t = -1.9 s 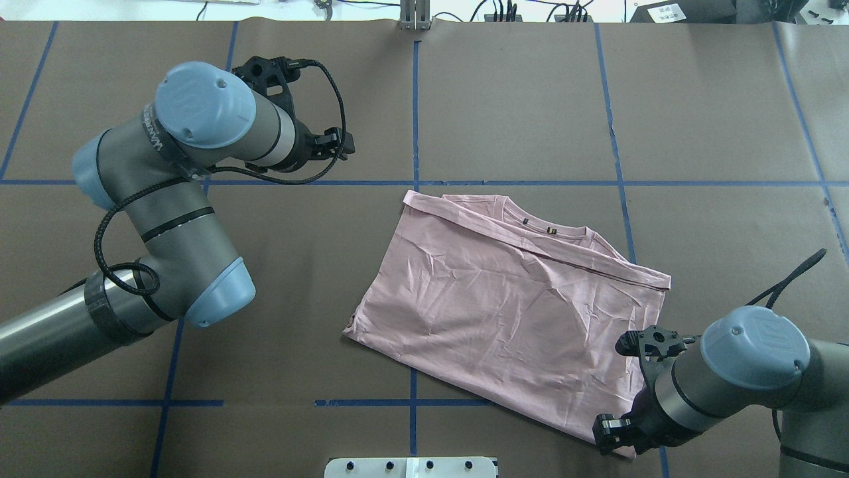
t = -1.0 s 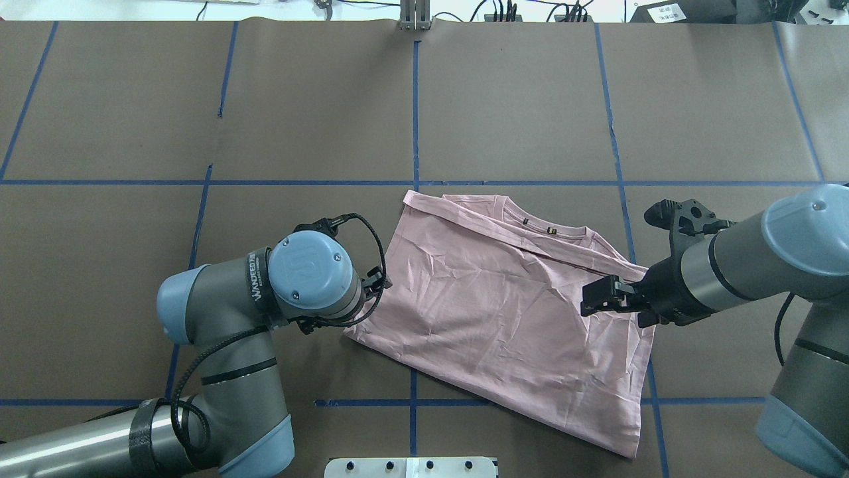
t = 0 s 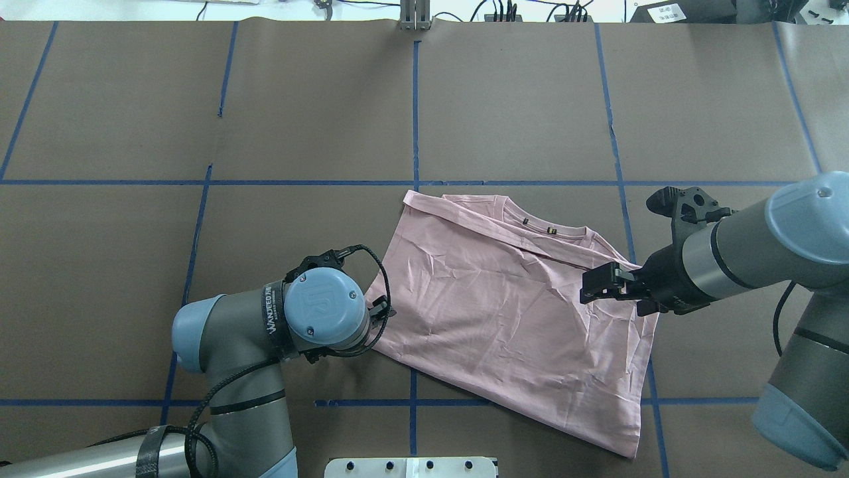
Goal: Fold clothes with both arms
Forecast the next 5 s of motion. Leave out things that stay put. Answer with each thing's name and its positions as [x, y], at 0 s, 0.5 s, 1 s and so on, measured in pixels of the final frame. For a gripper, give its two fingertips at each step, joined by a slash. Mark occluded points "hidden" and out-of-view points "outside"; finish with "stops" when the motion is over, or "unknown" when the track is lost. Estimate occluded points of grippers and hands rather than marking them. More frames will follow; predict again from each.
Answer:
pink shirt: [515, 315] [515, 315] [515, 315] [513, 313] [494, 302] [460, 280] [431, 247] [424, 230] stops
robot's left gripper: [332, 346]/[377, 320] [334, 342]/[373, 319] [345, 334]/[363, 324] [352, 321]/[353, 320] [334, 269]/[335, 268] [318, 190]/[319, 189] [332, 125]/[333, 125] [354, 100]/[355, 100] [355, 96]/[357, 96] [318, 113]/[356, 103] [290, 186]/[334, 167]
robot's right gripper: [583, 298]/[635, 309] [583, 298]/[636, 309] [584, 297]/[637, 308] [585, 296]/[637, 308] [586, 295]/[638, 306] [586, 289]/[638, 301] [587, 286]/[639, 298] [586, 285]/[639, 297] [583, 280]/[635, 292] [576, 271]/[628, 284] [578, 262]/[630, 275]

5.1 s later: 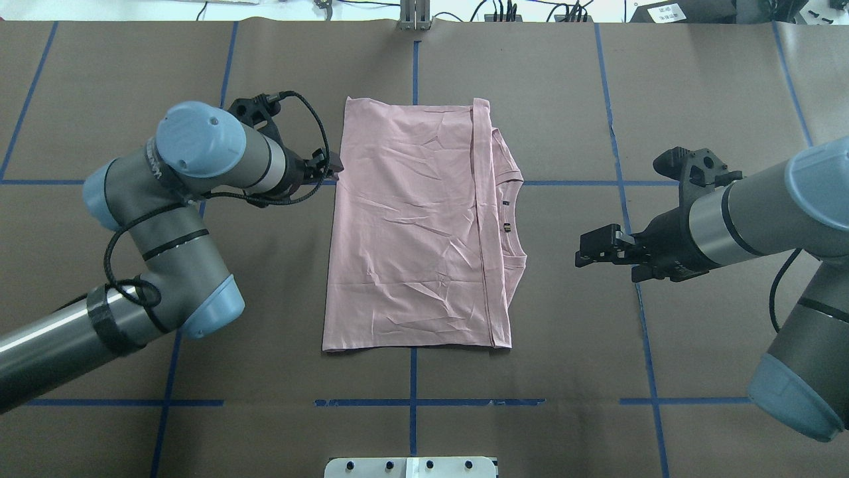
robot's left gripper: [290, 196]/[334, 176] [290, 291]/[335, 264] [302, 339]/[346, 312] [301, 353]/[347, 327] [305, 354]/[350, 328] [315, 350]/[346, 332] [329, 344]/[338, 339] [335, 339]/[335, 339] [332, 334]/[333, 334] stops
robot's right gripper: [578, 261]/[630, 275] [578, 260]/[630, 273] [580, 260]/[631, 273] [580, 260]/[632, 273] [581, 258]/[633, 271] [582, 257]/[633, 270] [583, 255]/[635, 269] [580, 258]/[632, 272] [525, 274]/[578, 294] [476, 286]/[523, 312] [462, 299]/[505, 326]

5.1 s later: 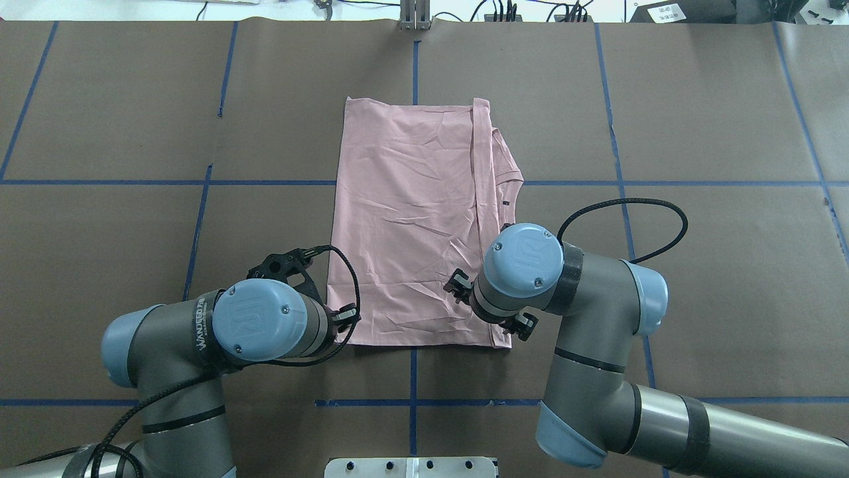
pink shirt: [421, 226] [421, 226] [421, 226] [422, 227] [424, 229] [422, 232] [420, 250] [417, 283] [422, 259] [423, 245] [422, 234]
robot's left gripper: [331, 332]/[332, 331] [331, 332]/[332, 332] [331, 332]/[332, 332] [331, 332]/[332, 332] [331, 332]/[332, 331] [332, 333]/[333, 332] [327, 362]/[328, 362] [318, 402]/[320, 402] [323, 333]/[324, 333] [329, 277]/[330, 276] [324, 187]/[328, 184]
robot's right gripper: [462, 300]/[505, 327] [464, 309]/[507, 335] [468, 312]/[510, 338] [475, 319]/[500, 334] [482, 320]/[485, 321] [477, 313]/[480, 315] [477, 335]/[480, 337] [482, 367]/[485, 368] [484, 317]/[487, 318] [477, 264]/[480, 266] [464, 172]/[468, 175]

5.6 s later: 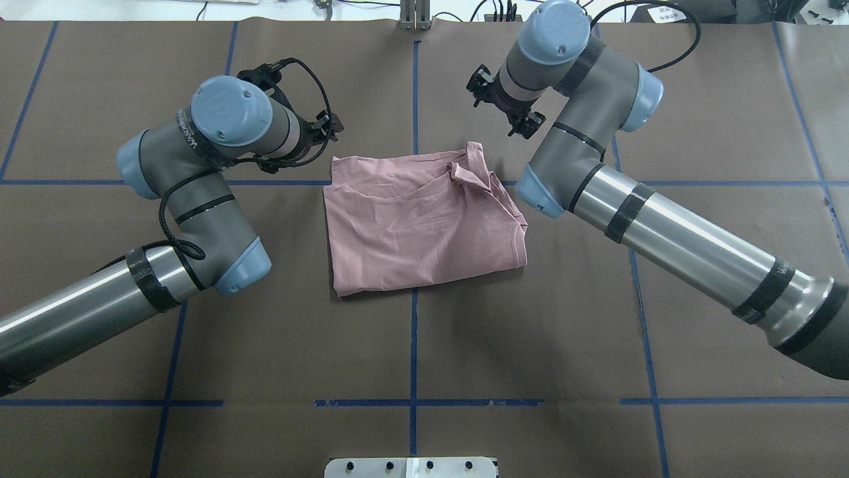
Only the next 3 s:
robot's left gripper: [296, 158]/[330, 137] [223, 109]/[269, 92] [46, 41]/[107, 50] outside outside outside outside
robot's right gripper: [482, 104]/[513, 129] [576, 63]/[621, 80] [745, 78]/[796, 77] outside outside outside outside

